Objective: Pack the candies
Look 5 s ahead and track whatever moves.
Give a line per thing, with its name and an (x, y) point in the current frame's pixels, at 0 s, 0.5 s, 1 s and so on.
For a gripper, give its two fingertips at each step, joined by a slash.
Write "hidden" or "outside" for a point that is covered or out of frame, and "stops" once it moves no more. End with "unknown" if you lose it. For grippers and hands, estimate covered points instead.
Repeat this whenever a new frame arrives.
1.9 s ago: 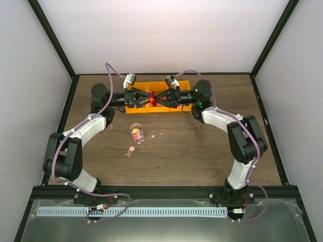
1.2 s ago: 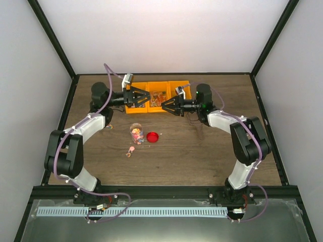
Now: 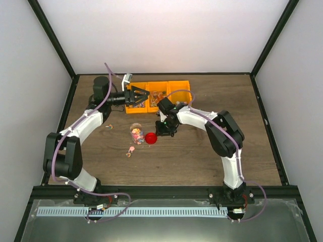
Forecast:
red jar lid: (151, 138) (151, 138) (151, 138) (154, 133) (158, 122) (162, 108) (158, 93) (155, 91) (151, 92) stops
robot's left gripper: (148, 97)/(149, 93) (148, 97)/(149, 94) (147, 97)/(149, 94) (147, 97)/(149, 94) (146, 93)/(147, 89) (147, 89)/(143, 85) (148, 93)/(144, 88) (150, 96)/(149, 92) stops
robot's right gripper: (156, 135)/(161, 135) (155, 137)/(160, 137) (154, 137)/(158, 136) (158, 137)/(158, 137) (161, 128)/(161, 128) (167, 110)/(167, 111) (160, 96)/(160, 96) (156, 93)/(156, 93) (151, 96)/(151, 96) stops

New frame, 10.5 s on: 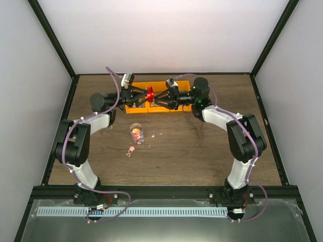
red jar lid: (150, 94) (149, 91) (147, 89) (146, 105) (165, 151) (167, 157) (166, 158) (163, 156) (160, 139) (159, 119) (161, 112)
robot's left gripper: (151, 96)/(147, 92) (149, 94)/(146, 90) (146, 89)/(147, 86) (134, 99)/(141, 94) (128, 107)/(139, 103) (131, 100)/(142, 96) (132, 104)/(143, 100) (132, 104)/(143, 100) (136, 103)/(147, 98) (156, 105)/(159, 101) (157, 106)/(157, 105)
robot's right gripper: (155, 98)/(155, 102) (166, 100)/(166, 103) (167, 103)/(167, 106) (166, 105)/(166, 108) (164, 101)/(166, 105) (172, 140)/(180, 140) (170, 159)/(176, 158) (169, 157)/(170, 157) (167, 134)/(168, 134) (160, 119)/(160, 120) (161, 114)/(161, 114)

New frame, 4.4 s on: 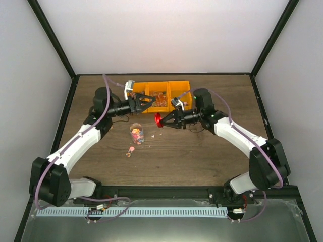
red jar lid: (158, 120) (161, 113) (161, 113) (160, 112) (161, 111) (161, 111) (161, 110) (161, 108) (159, 108) (152, 110) (142, 117)
robot's left gripper: (152, 104)/(156, 99) (157, 105)/(156, 104) (158, 108)/(159, 106) (160, 108)/(161, 107) (160, 109)/(162, 107) (161, 108)/(161, 107) (160, 107)/(161, 105) (159, 108)/(161, 106) (156, 107)/(162, 104) (150, 109)/(159, 105) (136, 116)/(147, 113)
robot's right gripper: (161, 122)/(161, 123) (161, 115)/(161, 115) (161, 115)/(161, 115) (159, 115)/(159, 115) (160, 112)/(160, 113) (161, 113)/(161, 113) (161, 112)/(161, 115) (176, 106)/(175, 109) (178, 115)/(178, 118) (177, 118)/(178, 122) (177, 119)/(178, 122)

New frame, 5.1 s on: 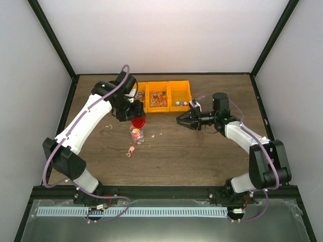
red jar lid: (138, 121) (133, 127) (133, 129) (135, 127) stops
robot's left gripper: (132, 119)/(144, 117) (127, 124)/(139, 124) (127, 126)/(139, 126) (129, 125)/(141, 125) (131, 125)/(143, 126) (130, 126)/(144, 126) (122, 116)/(139, 115) (113, 126)/(128, 118) (109, 130)/(124, 121) (108, 133)/(123, 124) (108, 136)/(123, 126)
robot's right gripper: (177, 119)/(177, 122) (177, 120)/(178, 123) (177, 120)/(178, 123) (177, 120)/(177, 123) (177, 120)/(177, 123) (177, 120)/(177, 124) (176, 120)/(177, 123) (148, 117)/(149, 118) (137, 125)/(137, 125) (131, 130)/(131, 130) (129, 121)/(130, 121)

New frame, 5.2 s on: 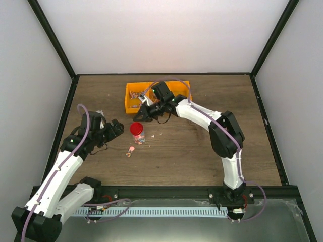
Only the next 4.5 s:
robot's right gripper: (133, 120)/(134, 120) (136, 125)/(136, 125) (139, 131)/(140, 131) (134, 123)/(135, 123) (137, 130)/(137, 130) (135, 127)/(136, 128) (135, 128)/(136, 128) (135, 129)/(136, 129) (134, 126)/(134, 126) (135, 126)/(135, 127)

